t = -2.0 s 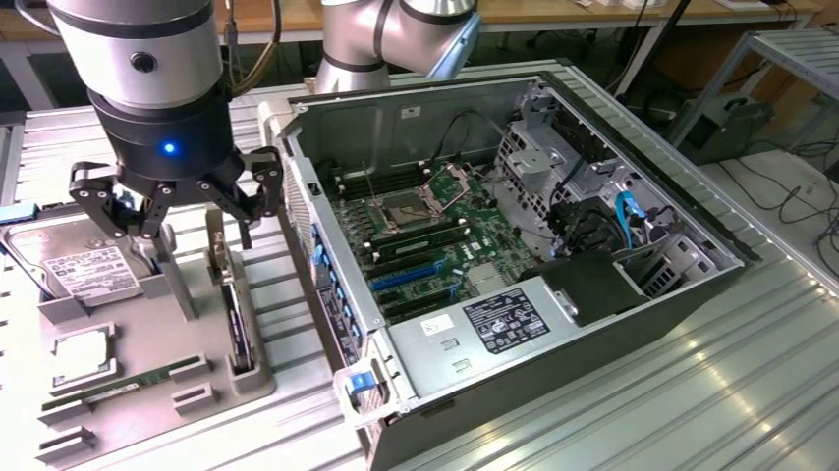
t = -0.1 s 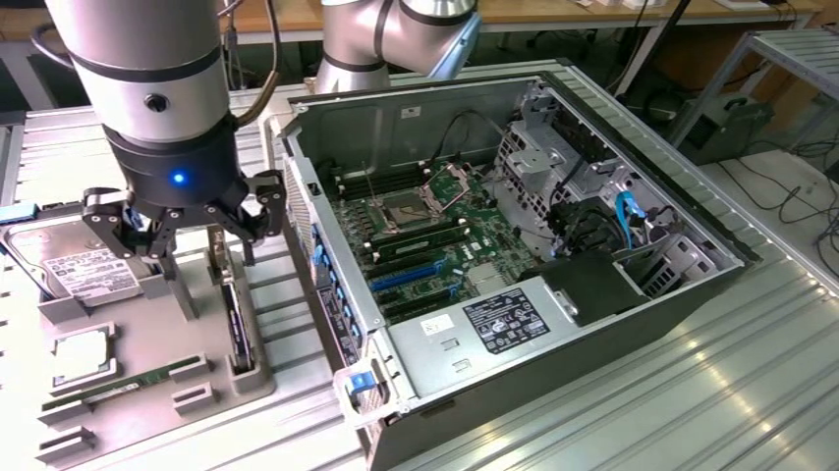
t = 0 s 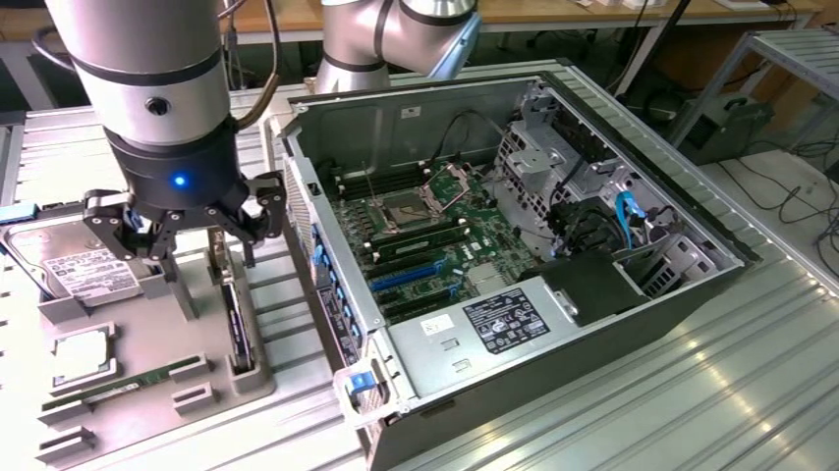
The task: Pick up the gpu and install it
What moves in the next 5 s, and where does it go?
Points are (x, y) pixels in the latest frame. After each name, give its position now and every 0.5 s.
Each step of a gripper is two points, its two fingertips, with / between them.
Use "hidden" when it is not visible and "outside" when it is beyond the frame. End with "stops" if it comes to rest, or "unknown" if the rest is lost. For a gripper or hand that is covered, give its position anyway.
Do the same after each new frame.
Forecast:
gripper: (247, 262)/(176, 274) (248, 266)/(178, 278) (249, 270)/(179, 282) (250, 273)/(181, 286) (251, 277)/(182, 290) (252, 281)/(183, 294) (253, 285)/(185, 298) (254, 289)/(186, 302) (255, 292)/(188, 306) (255, 297)/(188, 310) (255, 300)/(189, 313)

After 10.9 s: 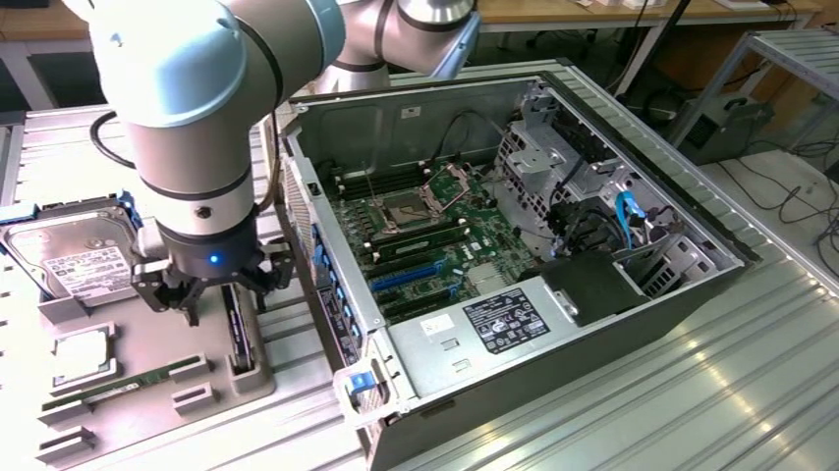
gripper: (259, 308)/(199, 320) (261, 314)/(201, 326) (261, 316)/(201, 328) (261, 314)/(201, 327) (257, 316)/(209, 326) (256, 315)/(211, 324) (250, 317)/(218, 324) (249, 316)/(218, 323) (249, 315)/(218, 322) (249, 315)/(217, 322) (242, 317)/(224, 320)

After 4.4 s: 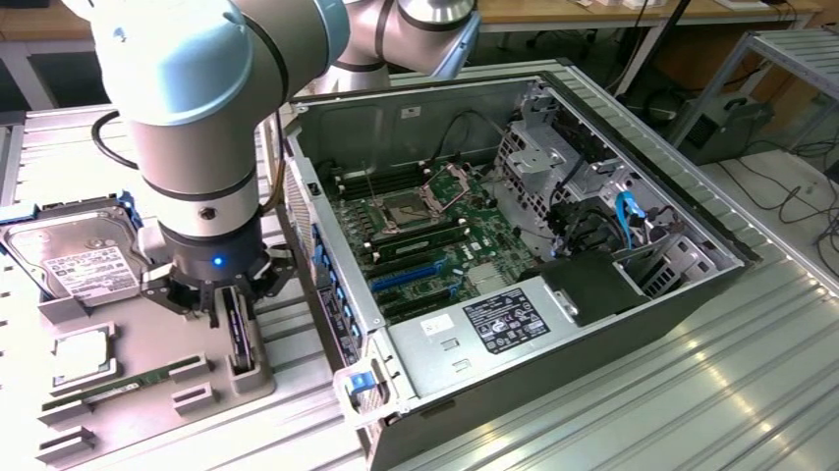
graphics card: (231, 297) (231, 298) (231, 298) (231, 299) (231, 299) (229, 298) (226, 291) (221, 281) (219, 274) (217, 268) (215, 262)
gripper: (249, 315)/(217, 322) (242, 317)/(224, 320) (242, 317)/(224, 320) (242, 317)/(224, 320) (242, 317)/(224, 320) (242, 315)/(224, 319) (239, 307)/(221, 310) (236, 296)/(216, 299) (232, 283)/(212, 287) (230, 278)/(209, 282) (228, 274)/(208, 278)

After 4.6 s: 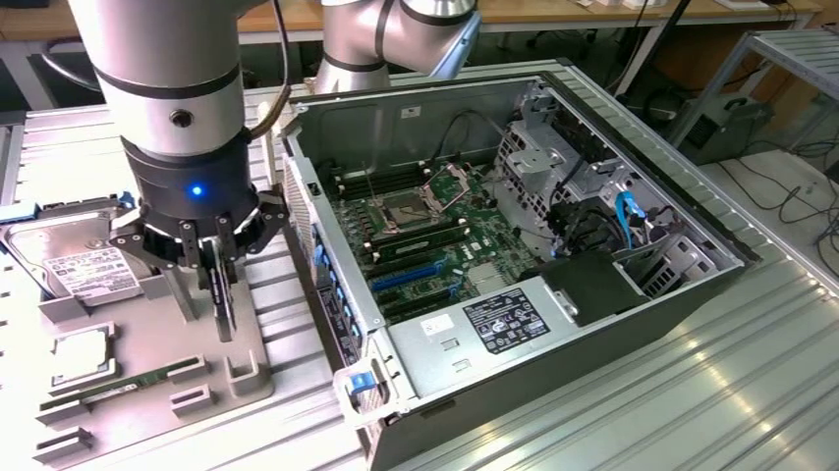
graphics card: (216, 267) (215, 260) (214, 257) (213, 253) (212, 250) (210, 244) (209, 238) (207, 232) (205, 226) (204, 222) (203, 218)
gripper: (229, 277)/(209, 282) (228, 273)/(207, 277) (225, 265)/(204, 269) (224, 263)/(203, 268) (223, 258)/(202, 263) (222, 252)/(200, 257) (220, 246)/(198, 251) (218, 240)/(196, 245) (217, 236)/(194, 240) (216, 231)/(192, 236) (215, 227)/(192, 232)

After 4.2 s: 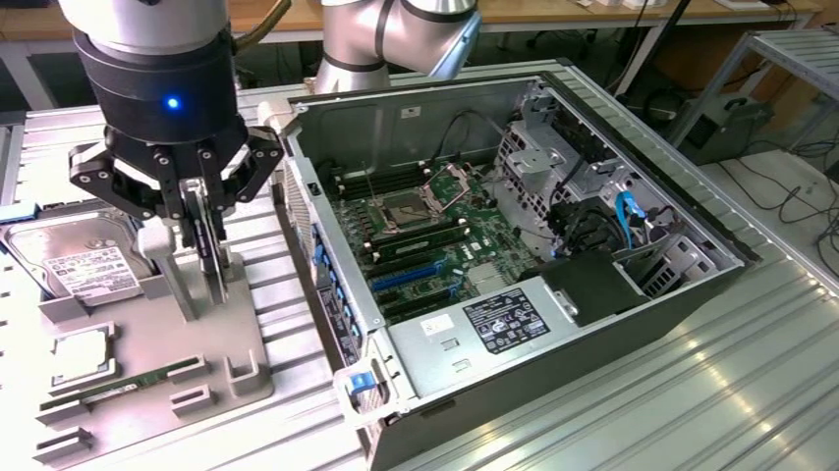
graphics card: (204, 224) (204, 220) (203, 217) (202, 214) (201, 210) (200, 201) (198, 189) (195, 177) (193, 168) (191, 156) (187, 141)
gripper: (217, 234)/(193, 239) (215, 229)/(192, 234) (215, 227)/(192, 232) (217, 225)/(193, 230) (216, 219)/(192, 224) (214, 210)/(189, 216) (211, 199)/(185, 204) (211, 190)/(186, 195) (211, 179)/(184, 184) (208, 165)/(181, 170) (206, 153)/(177, 158)

